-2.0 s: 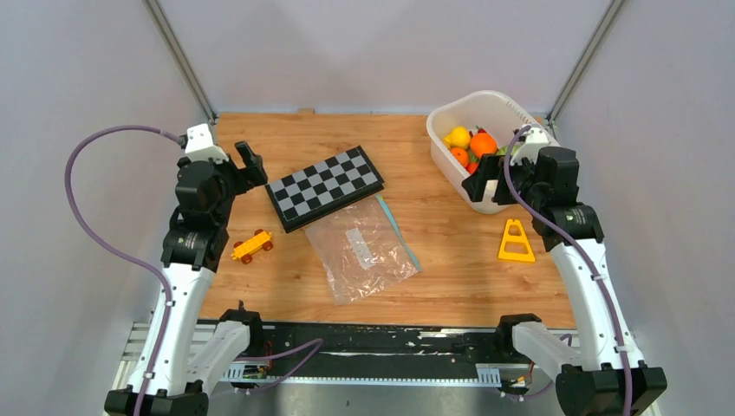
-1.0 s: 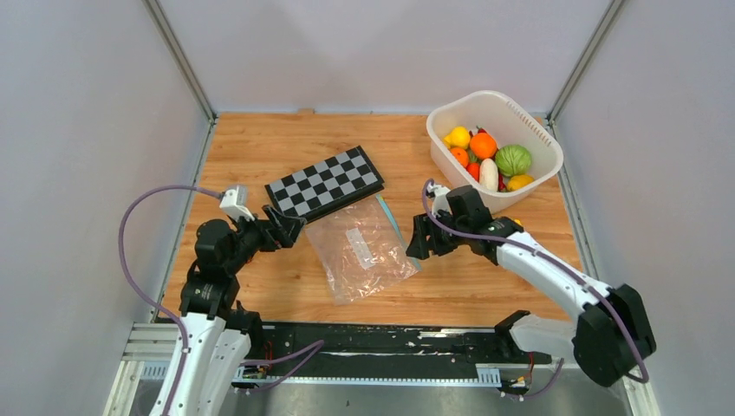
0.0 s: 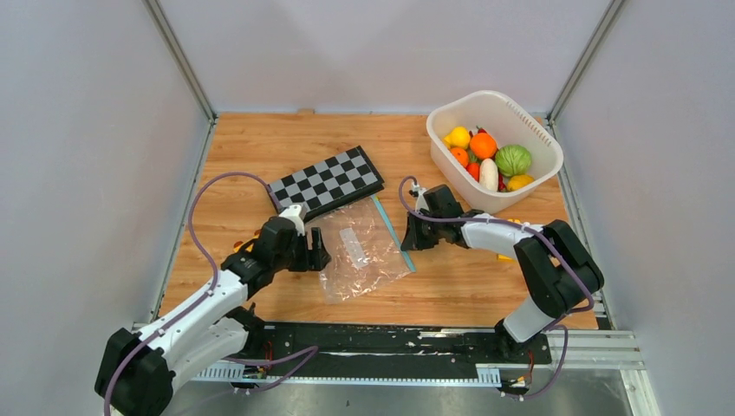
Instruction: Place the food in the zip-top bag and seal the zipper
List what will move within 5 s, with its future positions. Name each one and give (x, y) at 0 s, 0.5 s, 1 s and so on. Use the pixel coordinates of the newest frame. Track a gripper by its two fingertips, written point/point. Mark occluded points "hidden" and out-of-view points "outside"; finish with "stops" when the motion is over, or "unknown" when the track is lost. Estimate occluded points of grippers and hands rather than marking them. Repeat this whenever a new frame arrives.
clear zip-top bag: (358, 247) (357, 251) (361, 255) (362, 258) (359, 262) stops
robot's left gripper: (306, 258)/(330, 258) (313, 263)/(328, 263) (326, 266)/(328, 266) (329, 265)/(329, 265) (325, 272)/(325, 272) stops
robot's right gripper: (401, 248)/(402, 248) (398, 254)/(405, 253) (395, 257)/(400, 257) (398, 257)/(399, 257) (405, 252)/(418, 251) (397, 243)/(408, 243) (390, 238)/(394, 238) (392, 240)/(395, 241) (393, 239)/(400, 239) (403, 242)/(413, 241) (393, 236)/(396, 236)

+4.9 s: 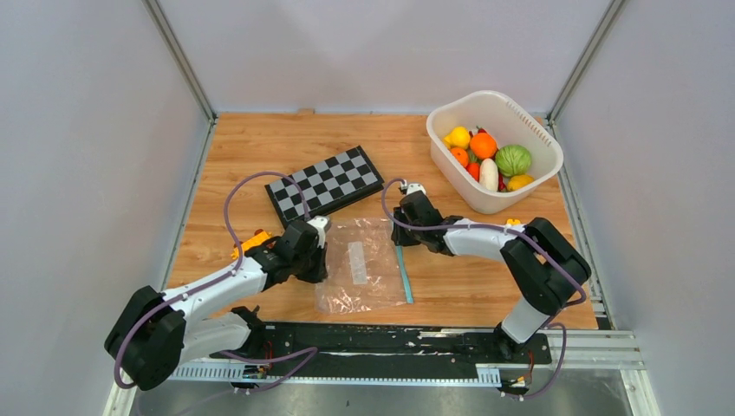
robot's left gripper: (326, 276)/(326, 276) (322, 274)/(327, 276) (319, 252)/(340, 257) (337, 247)/(359, 256) (371, 265)/(390, 276) (387, 276)/(405, 291) (395, 283)/(403, 290) (396, 287)/(396, 287) (385, 286)/(385, 286) (389, 277)/(389, 277) (391, 275)/(391, 275)
robot's right gripper: (393, 238)/(398, 238) (397, 242)/(398, 242) (394, 247)/(394, 247) (403, 250)/(410, 251) (403, 242)/(409, 244) (398, 238)/(403, 241) (397, 238)/(402, 241) (398, 240)/(403, 243) (407, 234)/(412, 236) (415, 244)/(419, 245) (409, 247)/(413, 248)

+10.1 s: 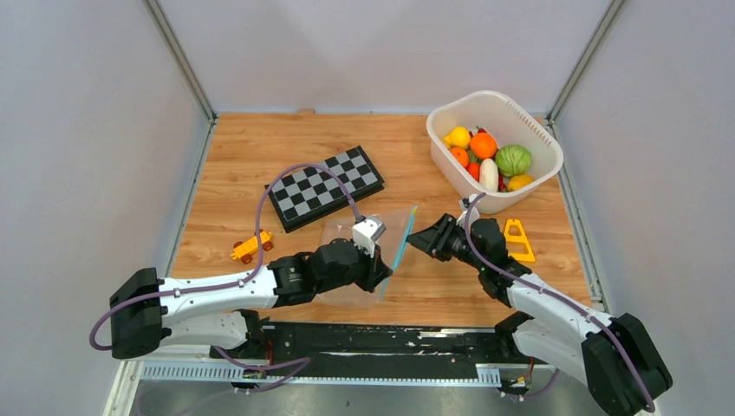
clear zip-top bag: (362, 257) (362, 260) (364, 260) (366, 259) (368, 253) (371, 248) (372, 244) (353, 234) stops
white plastic basket: (493, 151) (493, 151) (493, 151) (493, 151) (493, 151) (493, 151) (493, 151) (493, 151) (493, 151) (474, 167) (460, 183)
green cabbage: (513, 160) (513, 160) (513, 160) (513, 160) (513, 160) (513, 160) (513, 160) (513, 160) hidden hidden (477, 202)
large orange: (483, 145) (483, 145) (483, 145) (483, 145) (483, 145) (483, 145) (483, 145) (483, 145) (483, 145) (469, 163) (458, 178)
small orange: (457, 157) (457, 157) (457, 157) (457, 157) (457, 157) (457, 157) (457, 157) (457, 157) (457, 157) (438, 169) (424, 184)
robot's left gripper: (391, 271)/(391, 271) (394, 272)/(394, 272) (388, 255)/(406, 268) (380, 255)/(394, 264) (381, 256)/(393, 263) (373, 252)/(373, 252) (355, 244)/(355, 244) stops
robot's right gripper: (406, 238)/(410, 241) (401, 240)/(403, 241) (395, 239)/(396, 240) (398, 241)/(398, 241) (399, 241)/(400, 241) (404, 248)/(405, 248) (409, 249)/(410, 249) (406, 201)/(428, 195) (451, 170)/(480, 174) (422, 204)/(445, 202) (437, 200)/(470, 196)

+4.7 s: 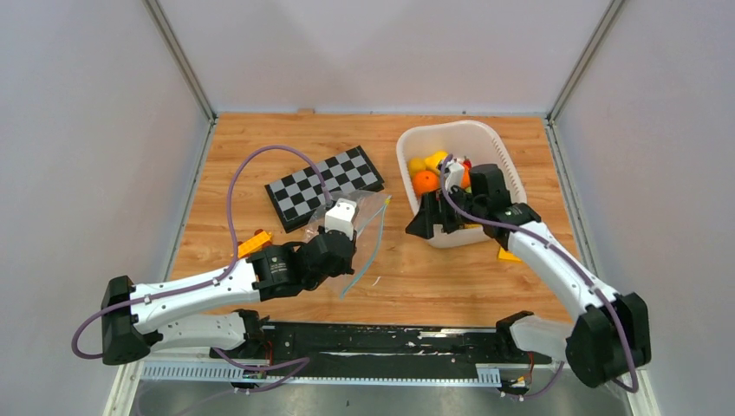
clear zip-top bag: (349, 237) (351, 237) (353, 238) (354, 238) (358, 239) (362, 239) (362, 242) (359, 245) (355, 237) (353, 238) (363, 249)
green cabbage: (477, 200) (477, 203) (478, 205) (468, 195) (438, 213) (405, 236) (393, 241) (394, 241) (387, 231) (378, 235) (359, 255)
robot's left gripper: (355, 248)/(355, 248) (356, 249)/(356, 249) (359, 250)/(359, 250) (360, 251)/(360, 251) (363, 253)/(363, 253) (379, 249)/(379, 249) (372, 246)/(372, 246) (375, 245)/(375, 245) (369, 235)/(369, 235) (366, 228)/(366, 228) (356, 222)/(356, 222)
robot's right gripper: (408, 228)/(430, 219) (457, 196)/(492, 198) (468, 204)/(491, 206) (471, 191)/(484, 192) (439, 208)/(448, 206) (406, 245)/(410, 236) (397, 244)/(404, 236) (394, 249)/(404, 240) (386, 239)/(403, 223) (373, 242)/(398, 215) (388, 241)/(413, 223)

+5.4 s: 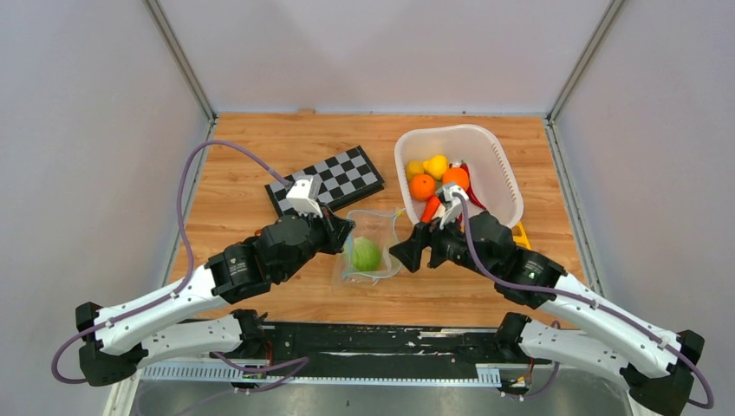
clear zip-top bag: (367, 248) (354, 245) (336, 246) (335, 247) (337, 248) (338, 248) (340, 248) stops
green cabbage: (364, 254) (351, 255) (318, 261) (320, 264) (321, 267) (323, 270) stops
large orange: (456, 182) (456, 182) (456, 182) (456, 182) (456, 182) (456, 184) (457, 191) (448, 198) (415, 215) (378, 237) (367, 234)
robot's left gripper: (353, 222)/(353, 222) (336, 221)/(336, 221) (329, 226)/(329, 226) (344, 226)/(344, 226) (345, 232)/(345, 232) (347, 233)/(347, 233) (350, 236)/(350, 236) (354, 236)/(354, 236) (357, 237)/(357, 237) (356, 236)/(356, 236) (352, 234)/(352, 234)
robot's right gripper: (390, 250)/(412, 237) (371, 234)/(375, 231) (367, 222)/(381, 213) (420, 182)/(453, 176) (443, 169)/(475, 172) (444, 177)/(470, 179) (446, 184)/(469, 186) (437, 187)/(457, 189) (407, 210)/(420, 202) (369, 239)/(381, 227) (358, 238)/(375, 223)

